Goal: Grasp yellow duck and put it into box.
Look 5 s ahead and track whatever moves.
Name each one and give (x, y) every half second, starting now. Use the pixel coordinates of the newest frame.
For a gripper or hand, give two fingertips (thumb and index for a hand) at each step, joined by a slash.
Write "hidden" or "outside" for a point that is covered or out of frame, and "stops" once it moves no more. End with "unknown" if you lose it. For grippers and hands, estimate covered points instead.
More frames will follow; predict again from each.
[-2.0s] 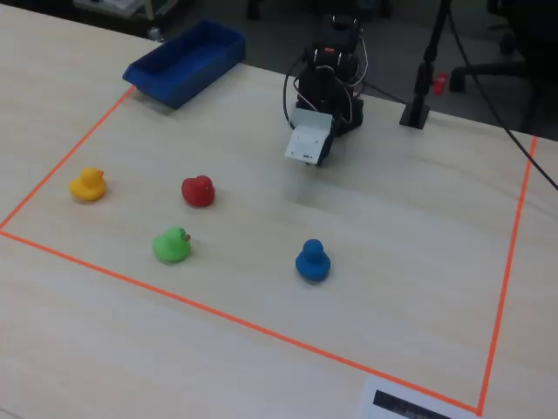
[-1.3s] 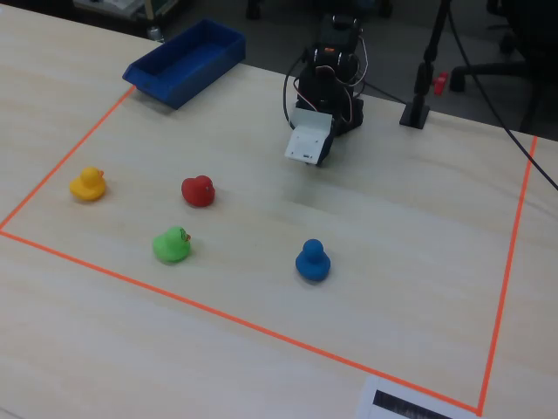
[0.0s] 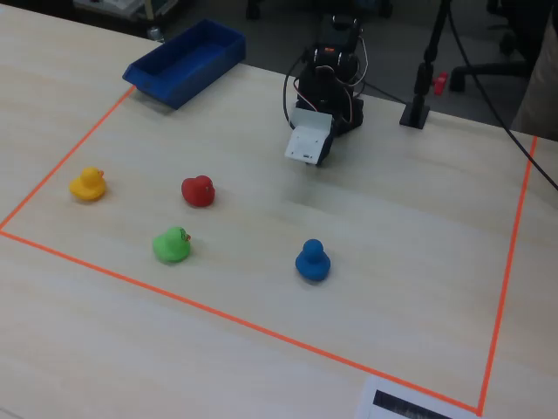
yellow rubber duck: (88, 185) (88, 185) (88, 185) (88, 185) (88, 185) (88, 185) (88, 185) (88, 185) (84, 181) (78, 162) (68, 88)
human hand: outside outside outside outside outside outside (556, 220)/(556, 244) (556, 231)/(556, 260) (556, 234)/(553, 265) (556, 223)/(548, 247) outside
gripper: (310, 166)/(313, 166) (310, 165)/(311, 166) (289, 169)/(289, 169) (237, 137)/(237, 137) (142, 126)/(142, 126) (117, 146)/(119, 157) (99, 153)/(102, 175) (79, 169)/(82, 192) (74, 179)/(76, 193) (72, 175)/(72, 178) (58, 86)/(58, 87)

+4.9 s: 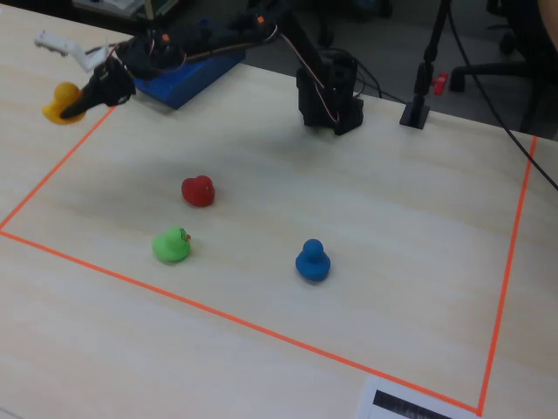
yellow rubber duck: (65, 105) (93, 33) (156, 11) (184, 17) (176, 37) (168, 57) (162, 72) stops
gripper: (59, 112)/(58, 113) (87, 30)/(85, 31) (171, 30)/(168, 31) (189, 16)/(186, 17) (203, 40)/(200, 41) (194, 37)/(176, 38) outside (175, 68)/(175, 68) (297, 154)/(297, 154) (310, 169)/(310, 169) (309, 168)/(309, 168)

